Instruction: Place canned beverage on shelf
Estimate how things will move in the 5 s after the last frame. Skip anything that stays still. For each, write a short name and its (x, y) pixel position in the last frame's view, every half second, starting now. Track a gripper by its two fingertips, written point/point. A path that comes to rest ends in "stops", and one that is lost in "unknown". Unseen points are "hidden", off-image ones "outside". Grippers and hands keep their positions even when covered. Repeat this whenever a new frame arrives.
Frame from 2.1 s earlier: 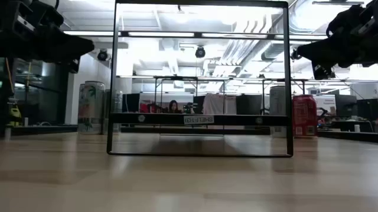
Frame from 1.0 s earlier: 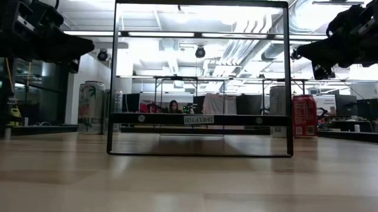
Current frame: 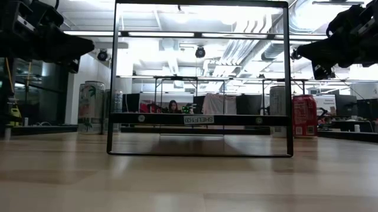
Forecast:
silver slim can with palm print: (279, 112) (279, 112) (279, 112) (279, 112) (279, 112) (279, 112) (279, 112) (279, 112) (279, 112) (279, 112) (265, 85)
robot's right gripper: (297, 52)/(297, 52) (297, 52)/(297, 52) (298, 32)/(298, 32) (301, 8)/(301, 8) (298, 13)/(296, 20) (268, 18)/(284, 31) (272, 76)/(291, 78) (269, 82)/(287, 85) (267, 95)/(286, 95) (272, 97)/(286, 97) (256, 65)/(267, 69)

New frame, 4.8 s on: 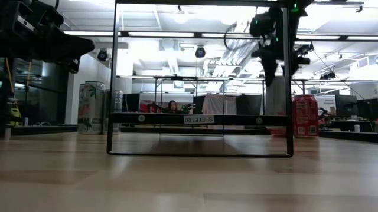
silver slim can with palm print: (276, 102) (242, 52) (211, 60) (201, 86) (201, 88) (202, 88) (202, 89) (202, 89) (202, 89) (202, 89) (198, 89)
robot's right gripper: (267, 84)/(280, 86) (240, 33)/(246, 42) (213, 43)/(208, 47) (201, 67)/(198, 70) (200, 67)/(199, 73) (201, 69)/(200, 73) (201, 59)/(199, 64) (214, 37)/(214, 47) (235, 53)/(237, 59) (218, 89)/(218, 89) (207, 85)/(207, 85)

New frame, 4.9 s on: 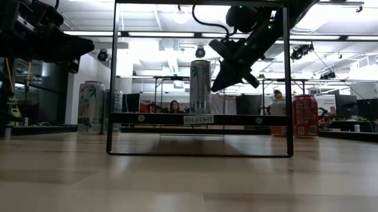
silver slim can with palm print: (200, 89) (193, 89) (186, 90) (179, 91) stops
robot's left gripper: (94, 48)/(94, 48) (94, 48)/(94, 48) (94, 48)/(94, 48) (94, 48)/(94, 47) (94, 48)/(94, 48) (94, 48)/(94, 48) (95, 47)/(95, 47) (95, 33)/(95, 33) (96, 18)/(96, 18) stops
robot's right gripper: (212, 90)/(212, 90) (202, 84)/(202, 84) (196, 91)/(196, 91) (190, 87)/(190, 87) (191, 88)/(191, 88) (193, 82)/(193, 82) (192, 44)/(192, 44) (182, 26)/(187, 39) (175, 52)/(191, 60) (171, 67)/(189, 72) (170, 71)/(187, 76)

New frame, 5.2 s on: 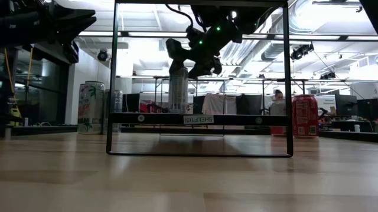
silver slim can with palm print: (178, 92) (171, 92) stops
robot's left gripper: (97, 19)/(97, 18) (97, 19)/(97, 18) (97, 19)/(97, 18) (97, 19)/(97, 18) (97, 21)/(97, 21) (97, 21)/(97, 21) (97, 21)/(97, 21) (97, 21)/(97, 21) (97, 21)/(97, 20) (99, 24)/(99, 24) (115, 4)/(115, 4)
robot's right gripper: (172, 72)/(186, 76) (164, 71)/(174, 75) (166, 72)/(175, 77) (166, 72)/(176, 77) (165, 72)/(175, 77) (166, 71)/(177, 77) (167, 67)/(179, 72) (189, 46)/(199, 54) (240, 11)/(246, 25) (256, 16)/(262, 34) (247, 8)/(252, 26)

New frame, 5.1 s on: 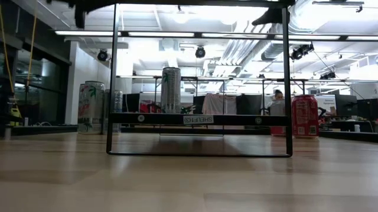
white slim can with peach lettering: (93, 108) (93, 108) (93, 108) (93, 108) (93, 108) (93, 108) (93, 108) (93, 108) (92, 105) (73, 92) (112, 59)
robot's left gripper: (119, 1)/(119, 1) outside (119, 10)/outside (95, 59)/(112, 57) (97, 70)/(104, 70) (94, 77)/(89, 77) (96, 84)/(86, 83) (96, 89)/(87, 89) (94, 86)/(90, 85) (77, 72)/(72, 70) (106, 42)/(102, 37)
robot's right gripper: (247, 6)/(251, 23) outside/(251, 16) outside/(251, 16) outside/(250, 16) (240, 7)/(245, 25) (238, 11)/(243, 28) stops

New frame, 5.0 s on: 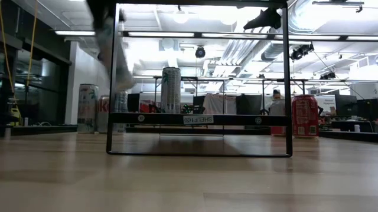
white slim can with peach lettering: (115, 57) (177, 53) (178, 78) (184, 80) (190, 81) stops
robot's left gripper: (110, 39)/(106, 33) (167, 38)/(165, 34) (171, 59)/(168, 56) (177, 62)/(174, 59) (183, 62)/(180, 59) (188, 60)/(186, 58) (190, 60)/(189, 57) (192, 60)/(190, 57) (192, 60)/(190, 57) (192, 59)/(189, 56) (179, 25)/(183, 15)
robot's right gripper: (237, 10)/(243, 28) (239, 7)/(244, 28) (268, 48)/(271, 66) (238, 51)/(246, 77) (231, 73)/(234, 79) (213, 86)/(213, 86) (209, 87)/(209, 87) (209, 87)/(209, 87) (209, 87)/(209, 87) (209, 86)/(209, 86) (223, 65)/(223, 65)

